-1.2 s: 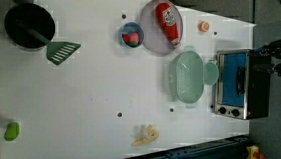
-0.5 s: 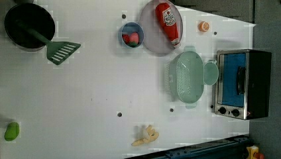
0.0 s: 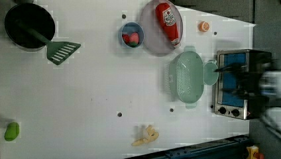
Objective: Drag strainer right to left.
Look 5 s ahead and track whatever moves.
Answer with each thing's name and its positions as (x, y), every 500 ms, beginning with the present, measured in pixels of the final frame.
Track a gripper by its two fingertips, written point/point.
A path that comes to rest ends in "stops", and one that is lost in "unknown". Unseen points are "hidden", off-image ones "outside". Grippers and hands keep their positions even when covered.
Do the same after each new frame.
green oval strainer: (186, 77) (188, 81) (185, 80) (181, 80) (177, 81) (173, 83) (166, 87) (155, 87) (141, 90) (130, 90) (119, 89)
black robot gripper: (213, 71)/(220, 90) (179, 85)/(182, 103) (177, 73)/(177, 92) (172, 74)/(172, 94) (167, 75)/(168, 95) (161, 76)/(163, 97) (155, 78)/(157, 100) (143, 76)/(144, 100) (128, 81)/(131, 106) (115, 80)/(117, 105) (101, 78)/(103, 104)

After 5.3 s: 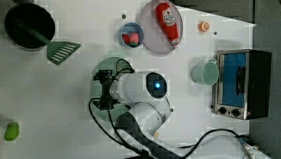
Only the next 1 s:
green oval strainer: (113, 89) (104, 89) (104, 89)
black robot gripper: (94, 77)/(95, 103) (87, 82)/(90, 108) (143, 71)/(153, 95)

